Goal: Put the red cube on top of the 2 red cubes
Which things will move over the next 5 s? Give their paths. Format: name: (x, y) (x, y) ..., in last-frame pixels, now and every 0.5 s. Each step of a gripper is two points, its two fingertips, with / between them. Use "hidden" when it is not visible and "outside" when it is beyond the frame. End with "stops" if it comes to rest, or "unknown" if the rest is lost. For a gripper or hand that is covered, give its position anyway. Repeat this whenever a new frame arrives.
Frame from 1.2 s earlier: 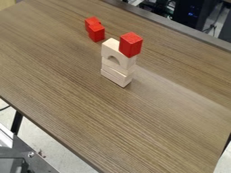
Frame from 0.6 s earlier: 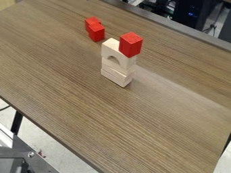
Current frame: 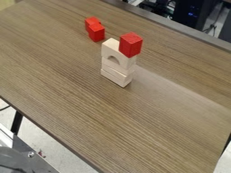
red cube: (131, 44) (131, 44) (131, 44) (131, 44) (131, 44) (131, 44) (131, 44) (131, 43) (127, 36) (117, 20) (108, 4)
black robot gripper: outside outside (156, 33)/(138, 11) (150, 45)/(133, 22) (148, 45)/(130, 24) (145, 45)/(125, 25) (145, 51)/(123, 34) (141, 47)/(125, 35) (135, 38)/(123, 29) (123, 22)/(113, 15) (111, 5)/(104, 0)

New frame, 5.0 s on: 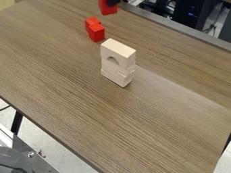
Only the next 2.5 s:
red cube: (108, 4) (106, 8) (103, 12) (101, 13) (98, 15) (95, 17)
black robot gripper: (111, 5)/(104, 0) (110, 10)/(102, 3) (108, 13)/(100, 6) (106, 15)/(97, 7) (103, 16)/(94, 8) (101, 18)/(92, 9)

